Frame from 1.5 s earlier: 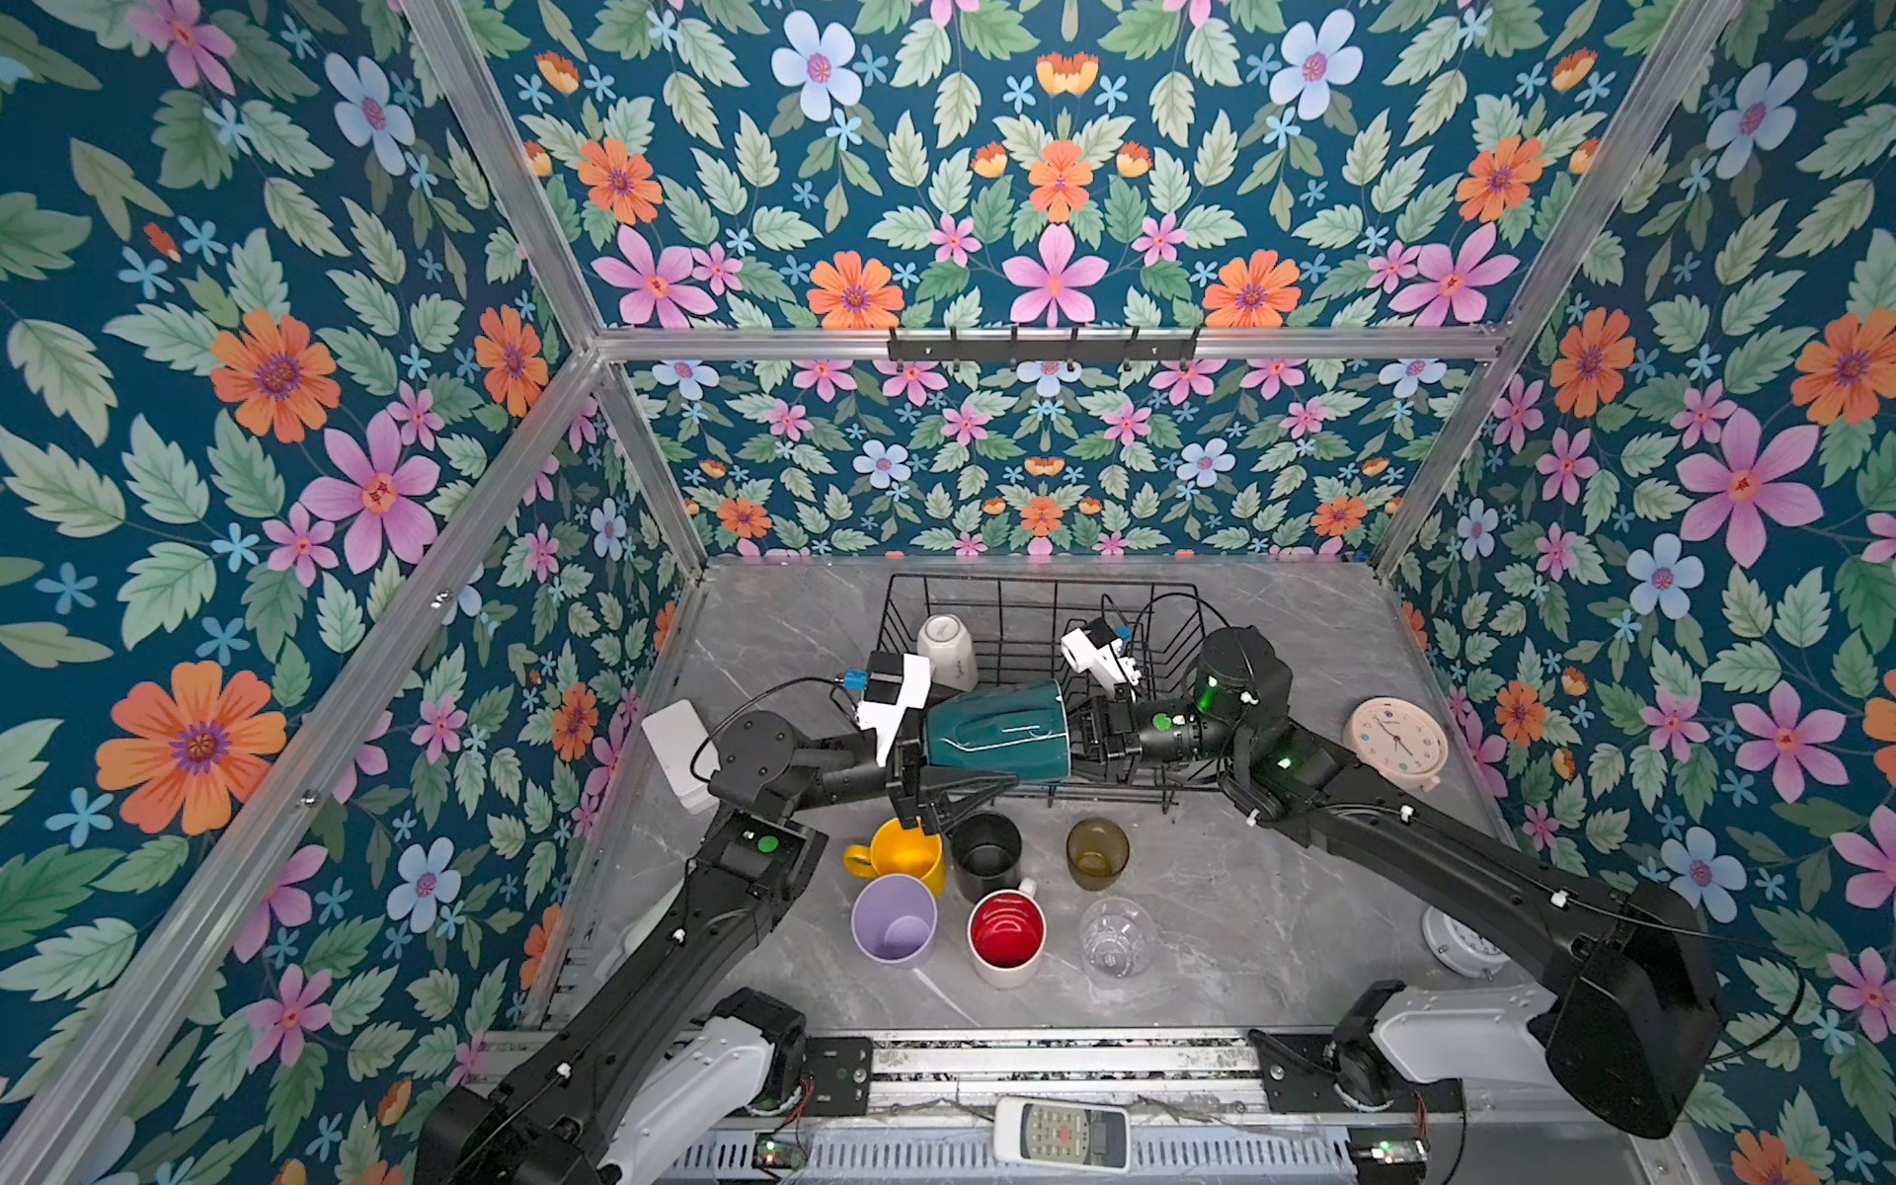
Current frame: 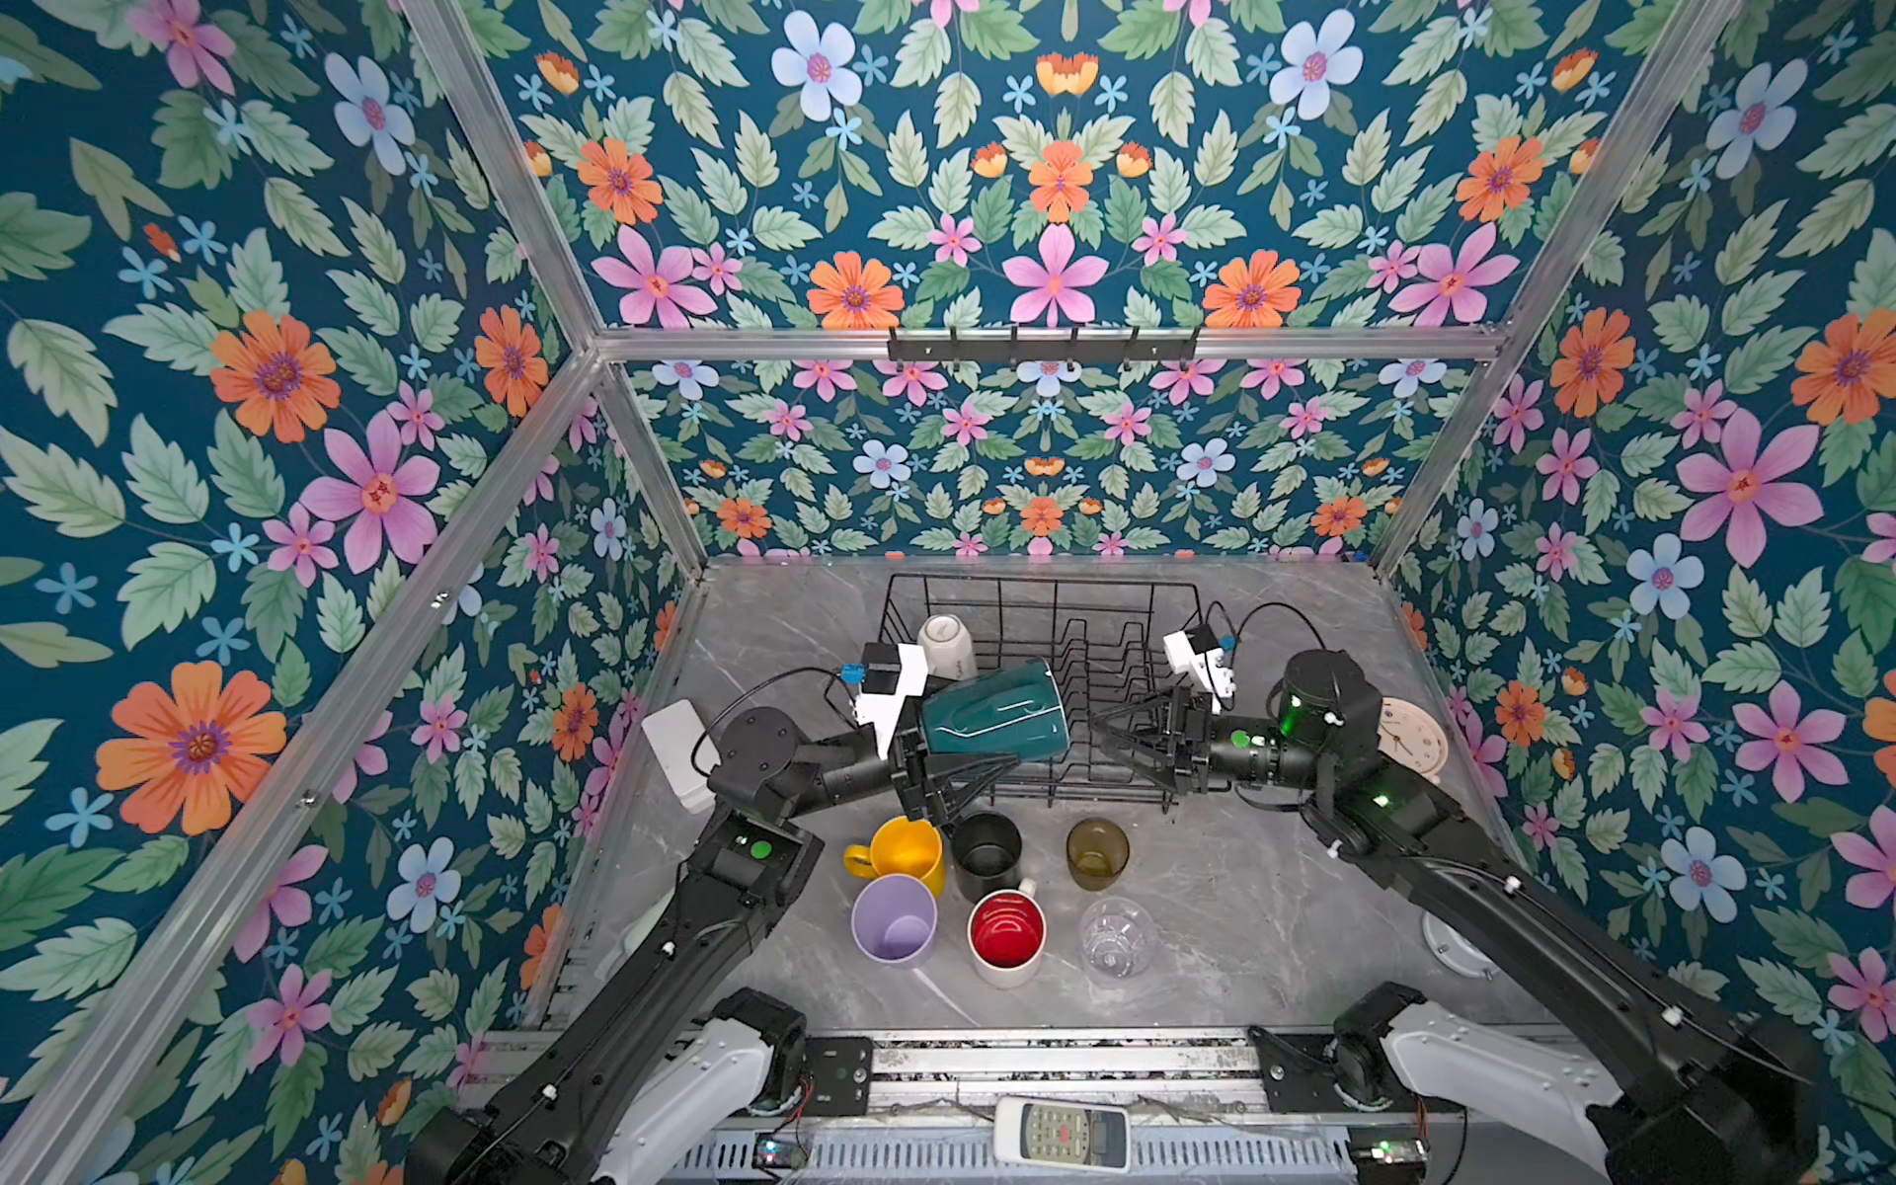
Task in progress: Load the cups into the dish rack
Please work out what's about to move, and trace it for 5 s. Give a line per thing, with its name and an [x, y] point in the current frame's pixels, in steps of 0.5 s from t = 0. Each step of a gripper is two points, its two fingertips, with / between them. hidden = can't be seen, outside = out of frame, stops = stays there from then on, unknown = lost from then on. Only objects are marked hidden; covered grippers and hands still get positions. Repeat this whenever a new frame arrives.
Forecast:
dark green mug: [995, 720] [1003, 688] [1010, 656] [1019, 630] [1031, 625] [1028, 643] [1028, 655] hidden hidden hidden [1022, 664]
robot's left gripper: [994, 688]/[1014, 748] [980, 651]/[1016, 689] [971, 637]/[1018, 657] [985, 639]/[1037, 652] [991, 639]/[1044, 654] [993, 632]/[1045, 649] [993, 647]/[1043, 665] stops
robot's right gripper: [1095, 720]/[1102, 744] [1177, 728]/[1223, 751] [1185, 735]/[1242, 754] [1188, 743]/[1248, 758] [1189, 757]/[1250, 769] [1185, 774]/[1244, 786] stops

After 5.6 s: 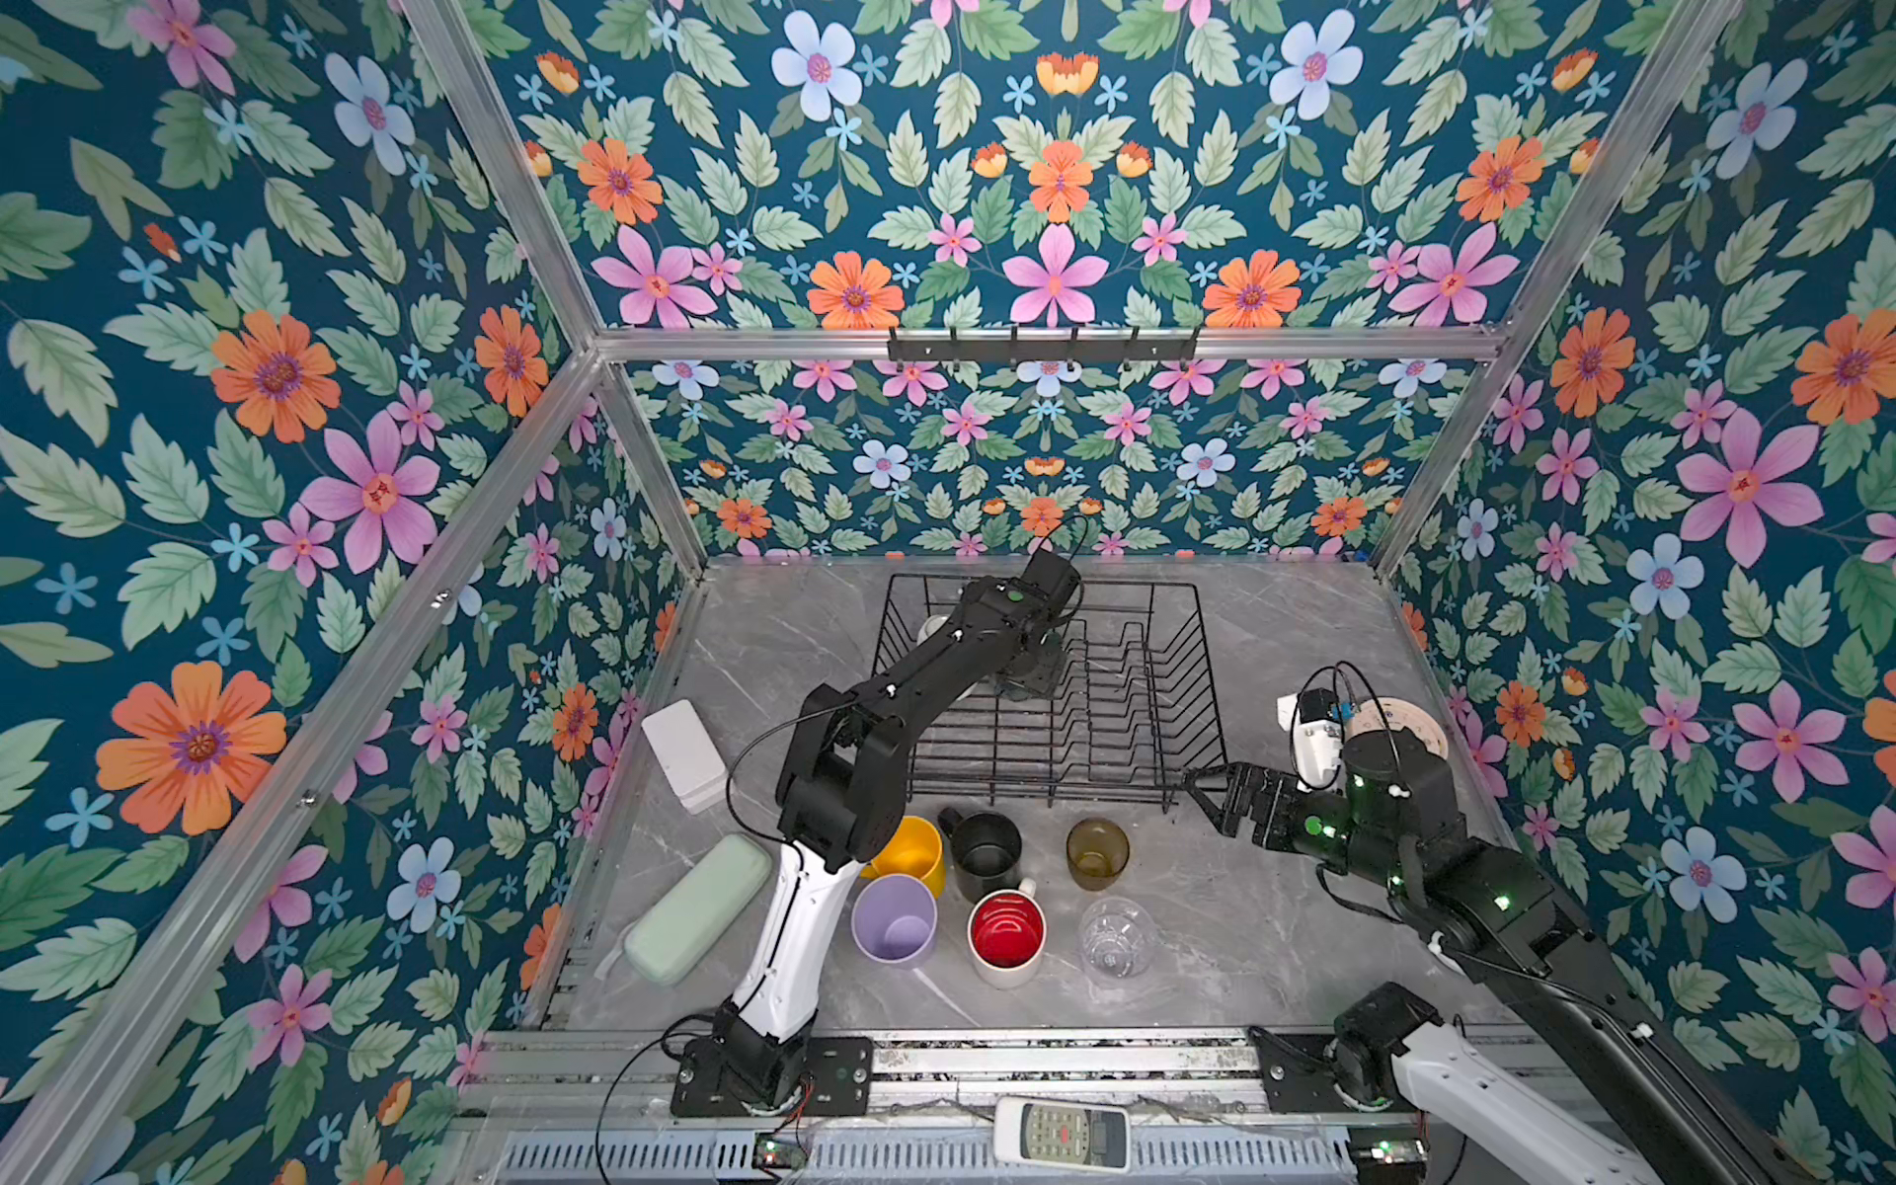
clear glass: [1114, 936] [1114, 936] [1114, 936] [1114, 936] [1114, 936] [1114, 936] [1115, 936] [1118, 938] [1122, 939] [1132, 883] [1143, 812]
robot's left gripper: [992, 661]/[1040, 679] [987, 659]/[1044, 681] [984, 656]/[1047, 679] [970, 612]/[1042, 630] [906, 620]/[988, 629] [867, 641]/[951, 643] [855, 648]/[940, 648] [853, 652]/[938, 652] [851, 652]/[936, 651] [862, 649]/[946, 652] [975, 656]/[1036, 697]
robot's right gripper: [1184, 778]/[1240, 791] [1184, 777]/[1240, 789] [1184, 778]/[1240, 790] [1188, 802]/[1241, 807] [1157, 905]/[1208, 894] [1142, 937]/[1192, 928] [1128, 933]/[1167, 927] [1147, 932]/[1164, 929] [1153, 931]/[1156, 930] [1179, 915]/[1182, 914] [1190, 842]/[1192, 843]

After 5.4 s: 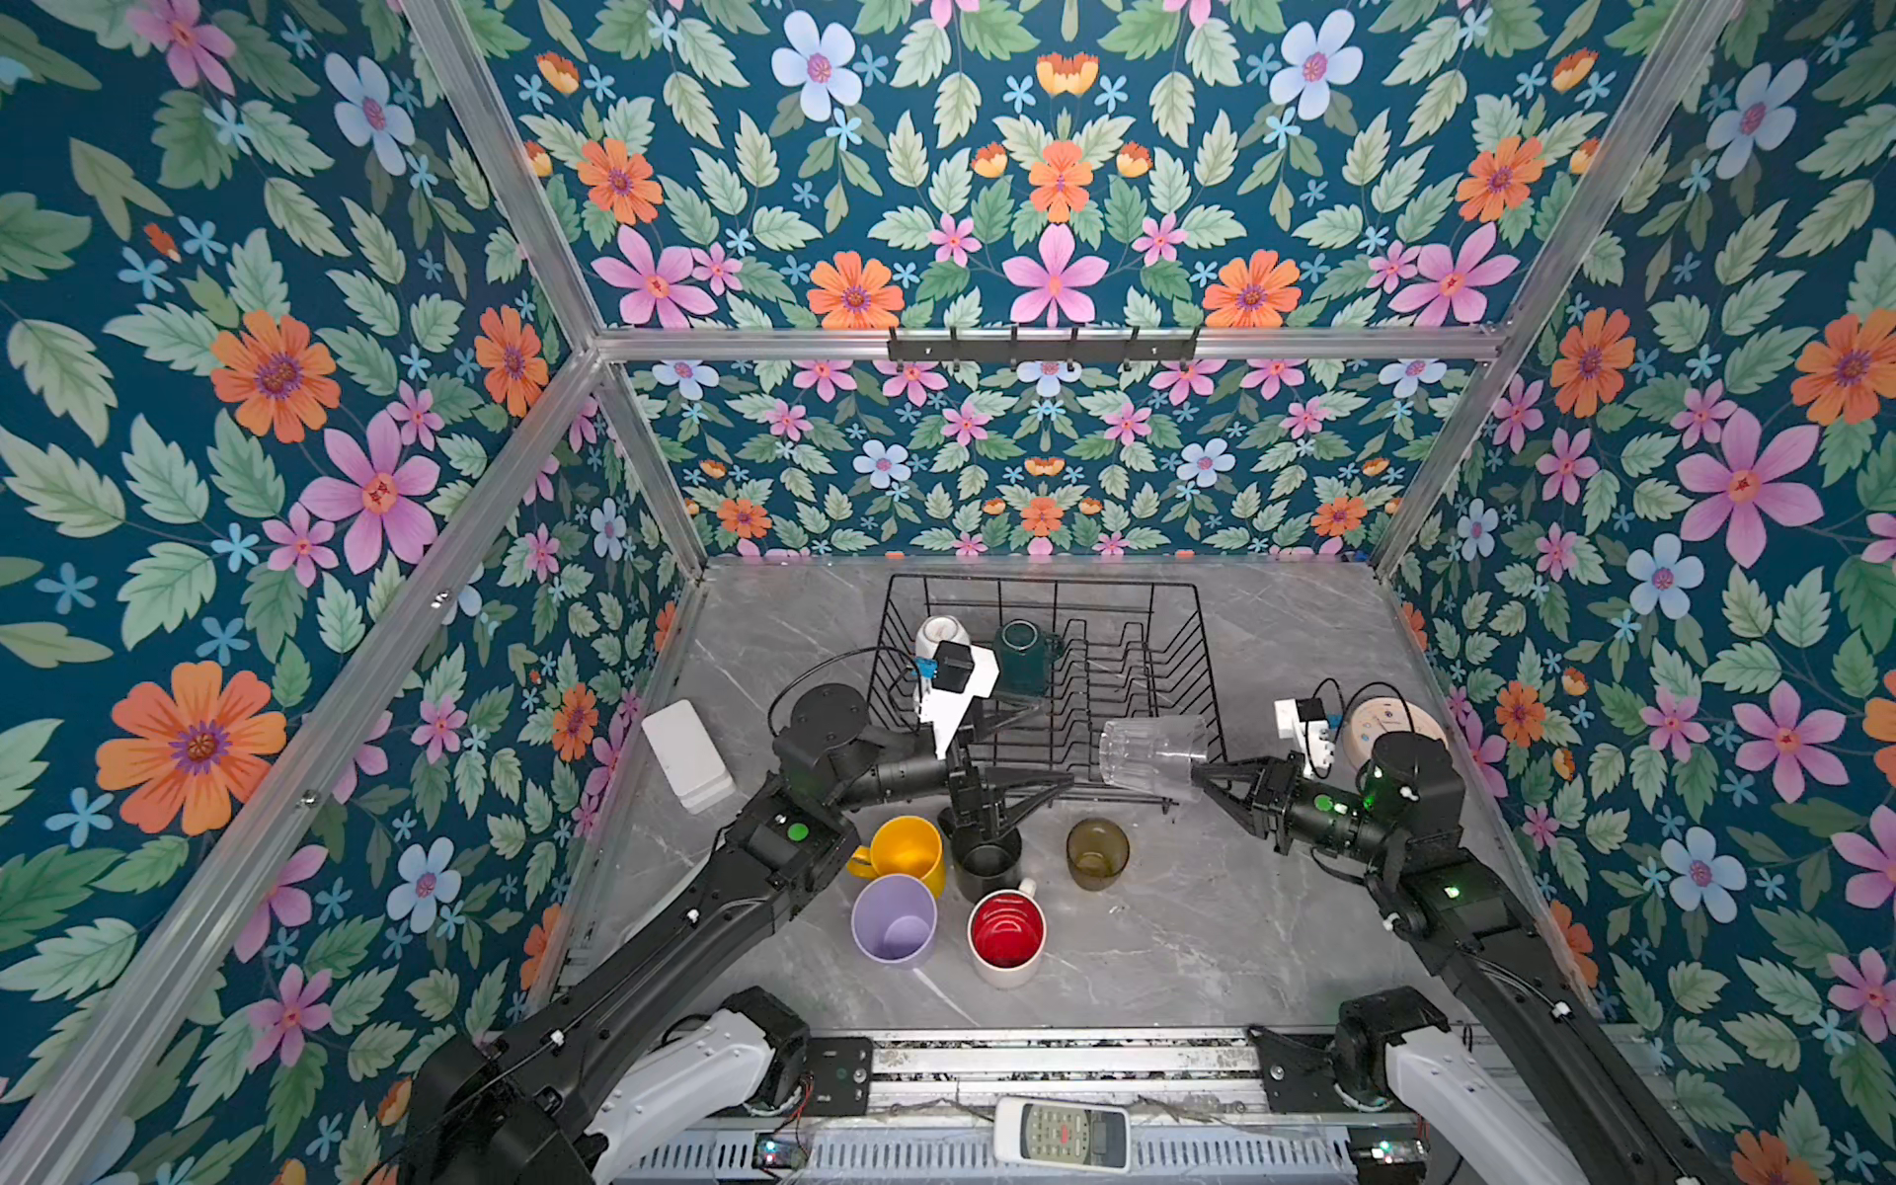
clear glass: [1152, 755] [1156, 742] [1152, 735] [1130, 737] [1107, 739] [1087, 738] [1070, 732] [1061, 720] [1063, 696] [1062, 646] [1077, 620]
robot's left gripper: [1044, 702]/[1070, 772] [1062, 702]/[1078, 772] [1068, 698]/[1082, 768] [1071, 697]/[1082, 766] [1075, 693]/[1083, 765] [1078, 692]/[1082, 766] [1079, 700]/[1080, 764] [1077, 701]/[1079, 757] [1072, 679]/[1080, 734] [1059, 609]/[1096, 640] [1066, 597]/[1113, 615]
robot's right gripper: [1191, 770]/[1191, 772] [1191, 742]/[1191, 744] [1188, 743]/[1188, 745] [1162, 751]/[1161, 752] [1147, 749]/[1147, 750] [1114, 746]/[1114, 747] [1094, 741]/[1094, 742] [1096, 739]/[1096, 740] [1130, 737]/[1130, 748] [1203, 753]/[1232, 774] [1213, 764]/[1254, 785]

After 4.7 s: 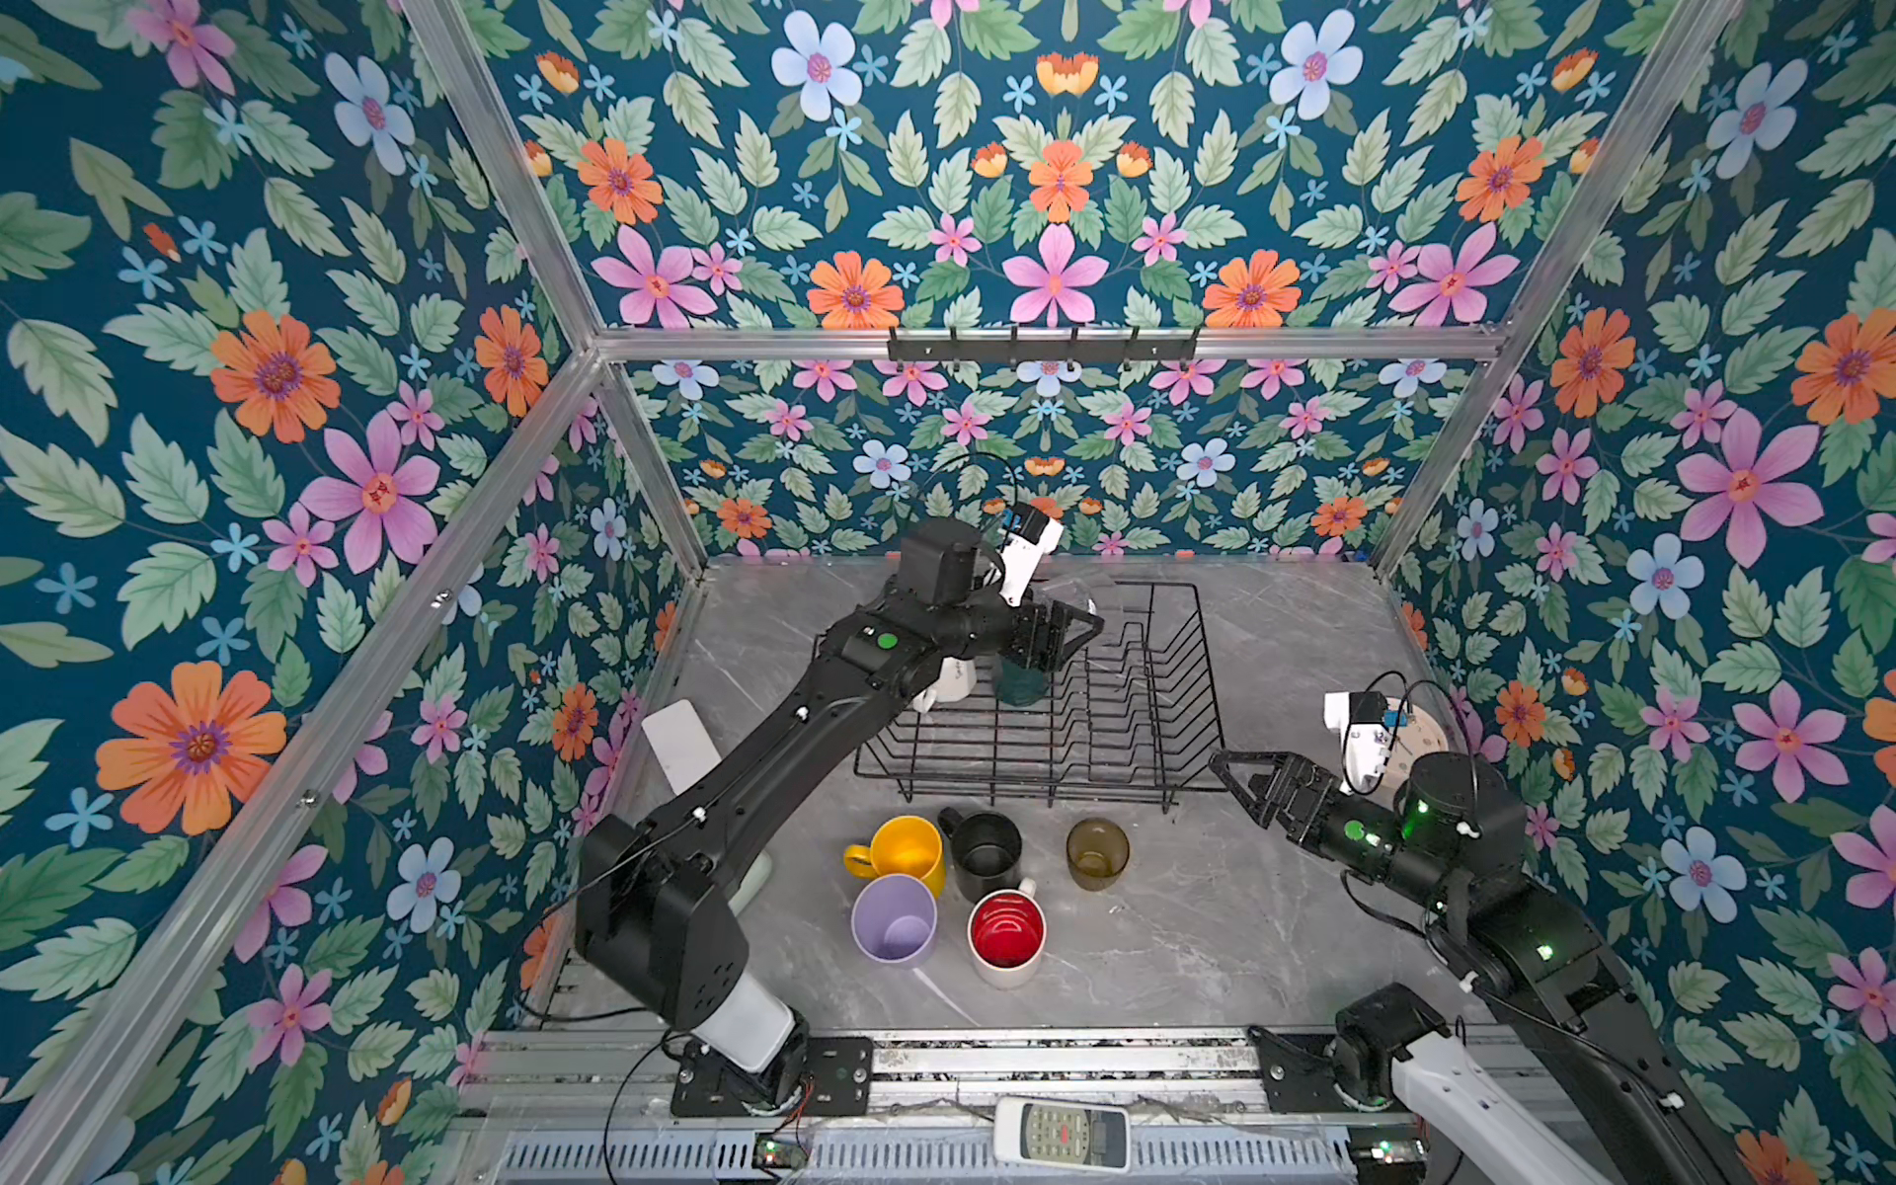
clear glass: [1061, 622] [1087, 619] [1090, 639] [1088, 649] [1087, 652] stops
robot's left gripper: [1057, 599]/[1099, 622] [1071, 599]/[1119, 617] [1060, 618]/[1109, 636] [1057, 633]/[1103, 654] [1058, 638]/[1104, 657] [1057, 641]/[1103, 660] [1057, 639]/[1103, 659] [1056, 636]/[1103, 656] [1064, 638]/[1111, 658] [1068, 642]/[1114, 663] [1069, 654]/[1115, 675]

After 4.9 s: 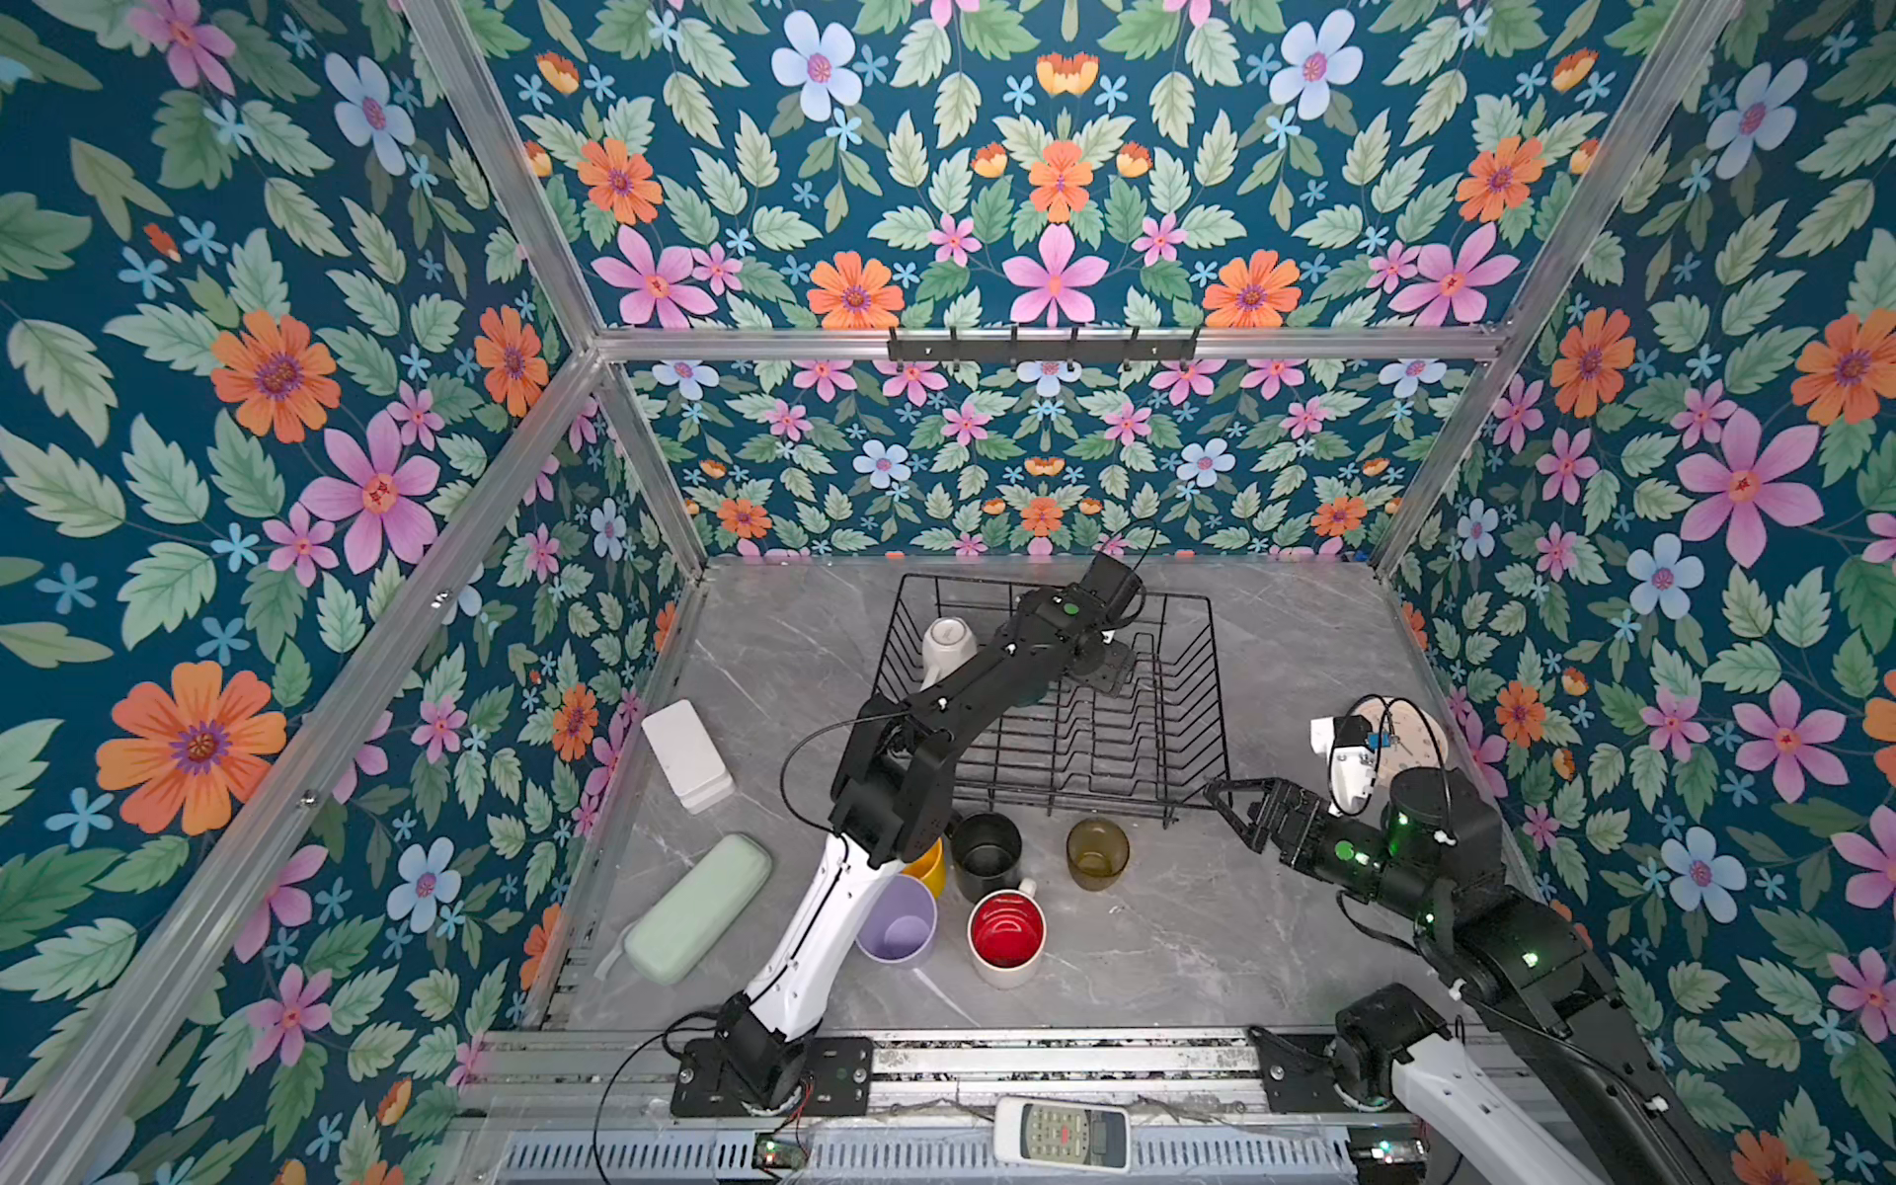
lavender cup: [895, 918] [895, 918] [895, 918] [895, 918] [895, 918] [895, 918] [895, 918] [901, 918] [905, 898] [940, 817] [1032, 767]
robot's left gripper: [1069, 654]/[1115, 675] [1062, 653]/[1120, 681] [1057, 620]/[1122, 646] [956, 665]/[1027, 682] [820, 838]/[887, 837] [827, 912]/[883, 909] [854, 914]/[892, 913] [868, 916]/[876, 916] [868, 905]/[870, 904] [889, 803]/[892, 803] [977, 748]/[979, 748]
robot's right gripper: [1204, 788]/[1244, 809] [1203, 789]/[1243, 809] [1209, 788]/[1253, 807] [1205, 796]/[1253, 811] [1195, 789]/[1244, 803] [1192, 786]/[1240, 800] [1192, 790]/[1240, 804] [1192, 793]/[1240, 806] [1192, 793]/[1238, 806] [1171, 770]/[1208, 781] [1143, 719]/[1157, 725]

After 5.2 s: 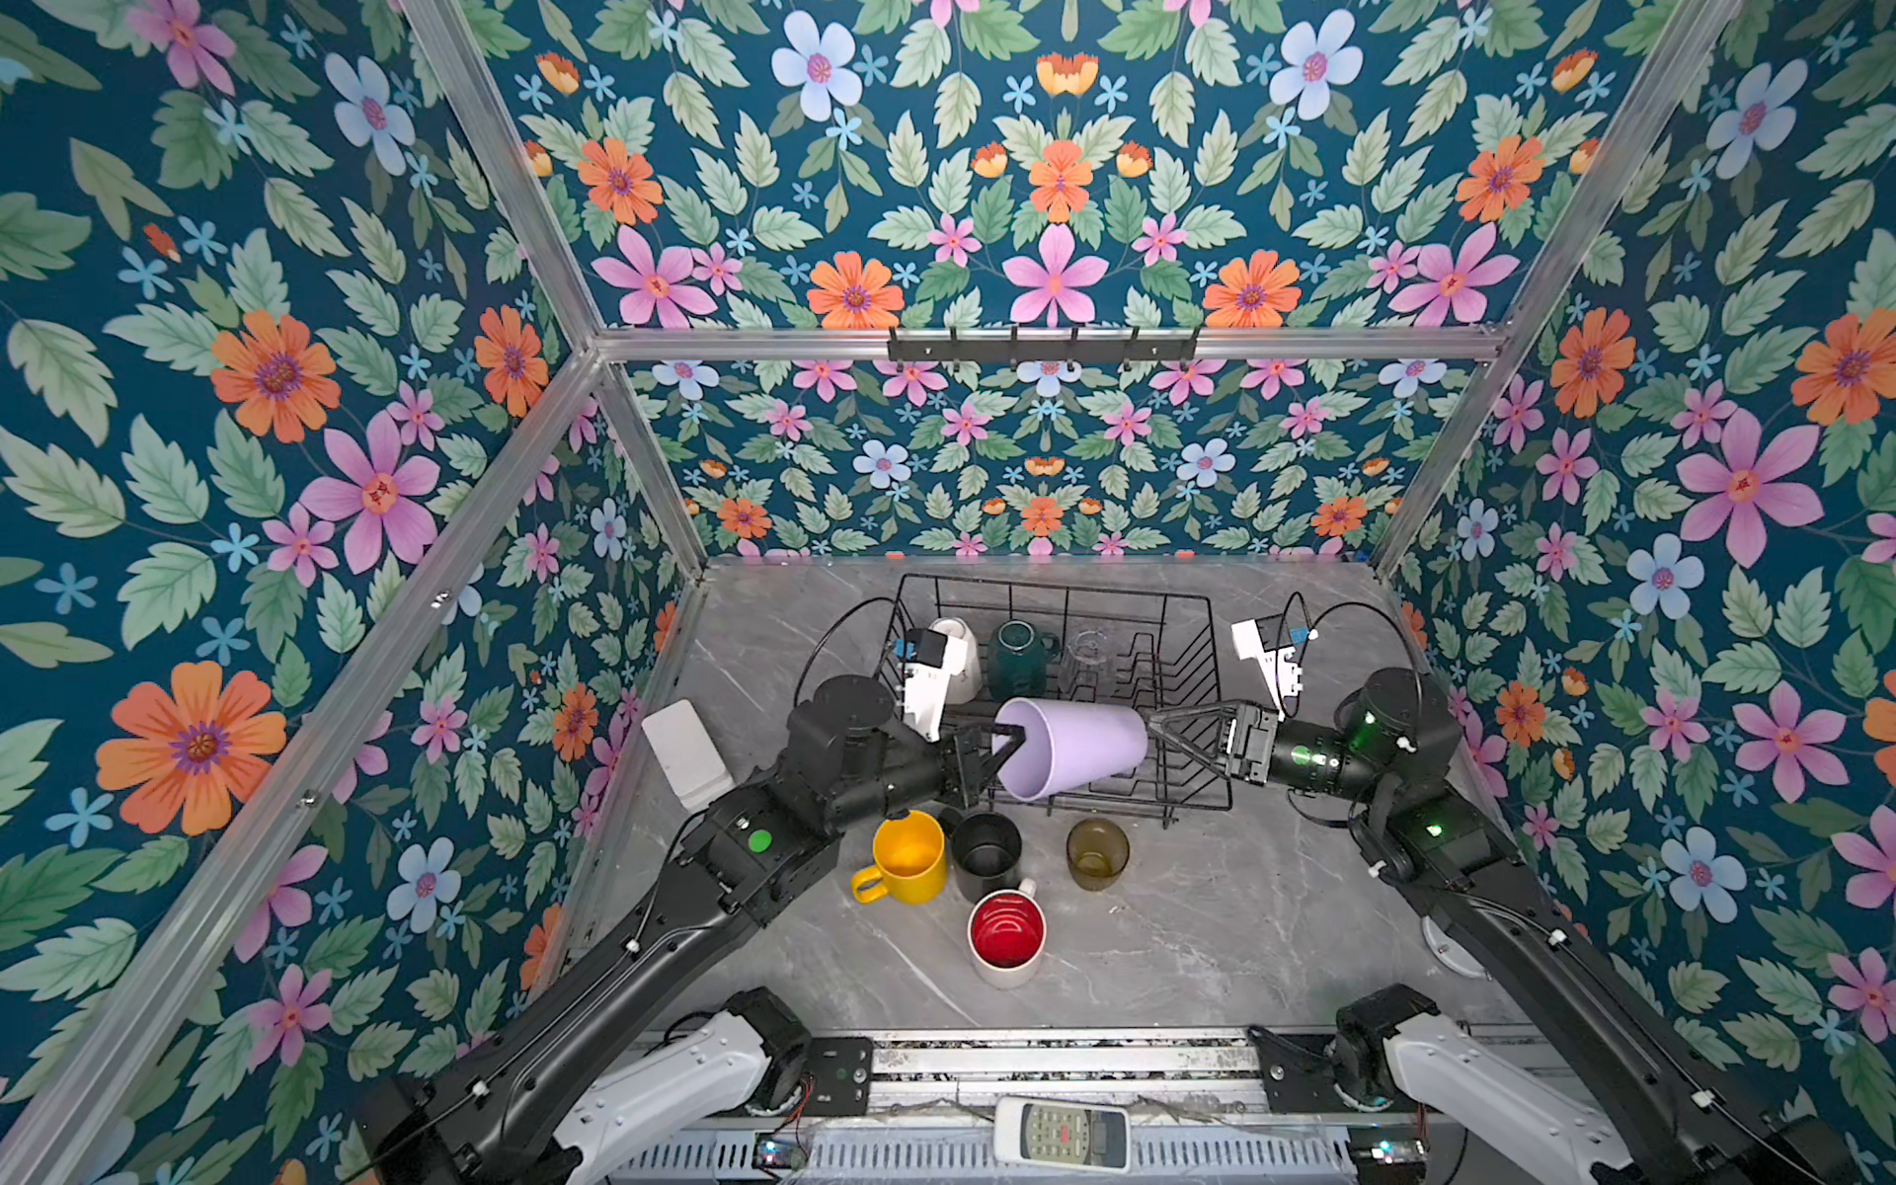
lavender cup: [1070, 747] [1075, 735] [1081, 729] [1089, 729] [1093, 729] [1093, 729] [1090, 732] [1091, 731] [1113, 713] [1182, 670] [1194, 640]
robot's left gripper: [1021, 732]/[1024, 733] [1024, 708]/[1025, 708] [1036, 712]/[1037, 713] [1042, 711]/[1043, 712] [1047, 713]/[1048, 713] [1050, 712]/[1050, 713] [1052, 719]/[1052, 720] [1053, 719]/[1053, 719] [1039, 711]/[1054, 719] [917, 675]/[973, 676] [804, 712]/[879, 696]
robot's right gripper: [1150, 719]/[1154, 720] [1170, 730]/[1171, 729] [1166, 729]/[1159, 722] [1140, 739]/[1133, 735] [1120, 740]/[1114, 736] [1099, 739]/[1092, 736] [1094, 746]/[1088, 744] [1095, 747]/[1090, 744] [1118, 729]/[1118, 723] [1181, 687]/[1218, 684] [1195, 659]/[1247, 650]

